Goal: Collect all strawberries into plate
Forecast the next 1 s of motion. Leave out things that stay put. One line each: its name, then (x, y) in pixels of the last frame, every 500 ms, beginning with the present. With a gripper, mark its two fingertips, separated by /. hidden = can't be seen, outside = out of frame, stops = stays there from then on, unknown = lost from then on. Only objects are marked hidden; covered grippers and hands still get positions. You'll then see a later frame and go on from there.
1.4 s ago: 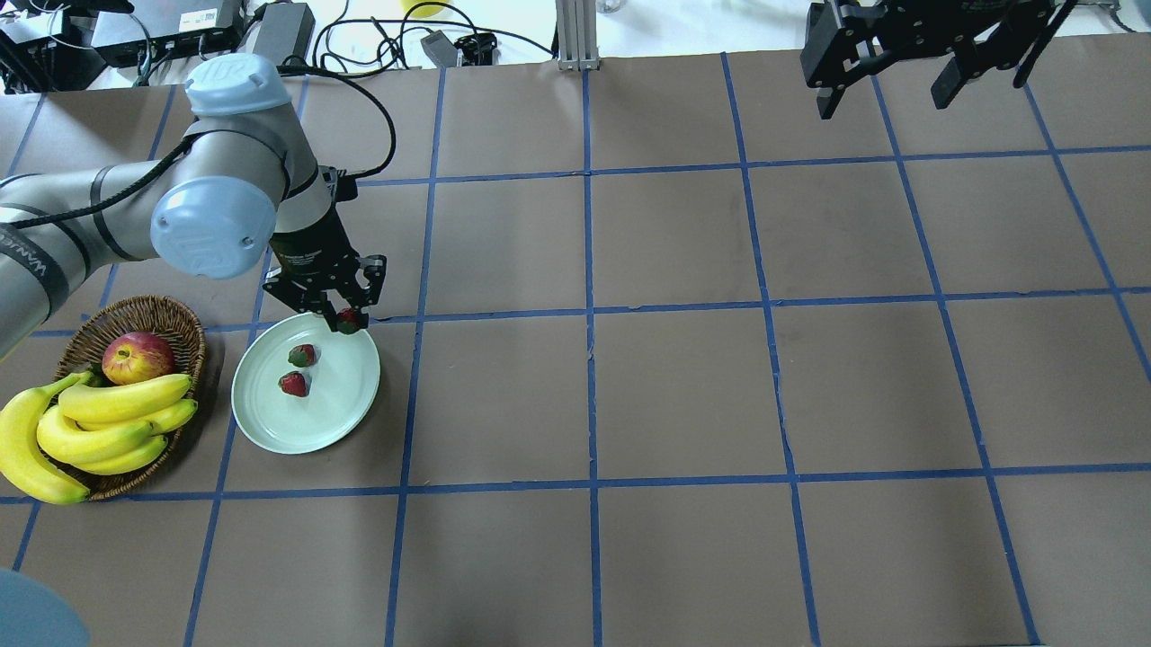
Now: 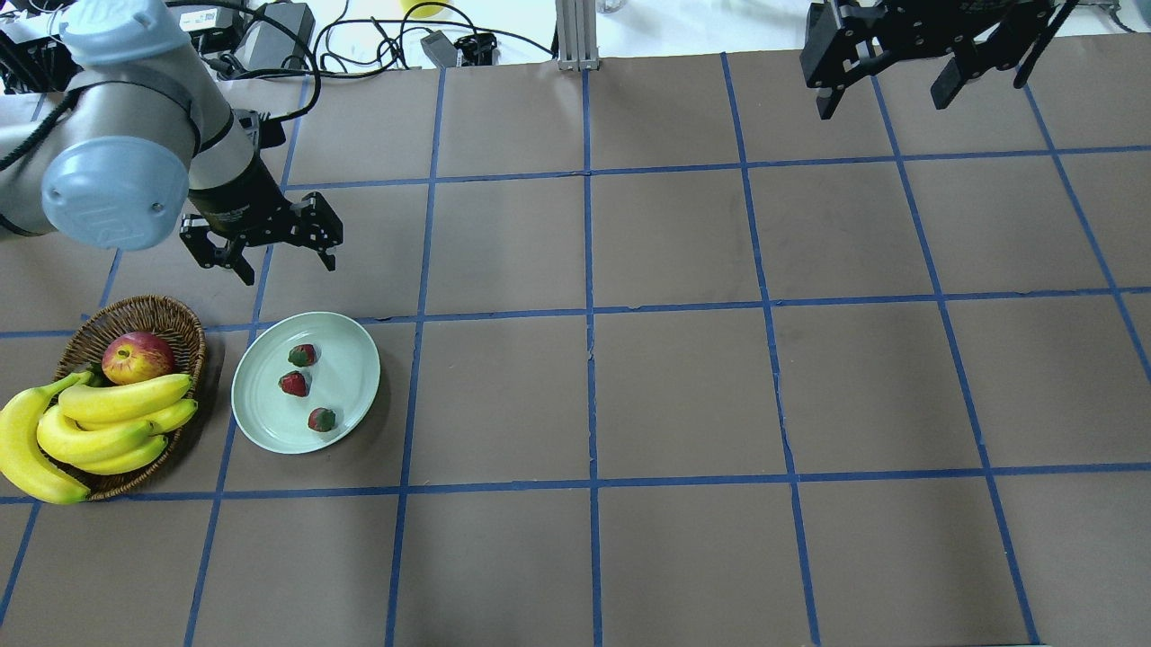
robot's left gripper: (261, 290)/(334, 275) (232, 246)/(316, 227) (231, 242)/(324, 231)

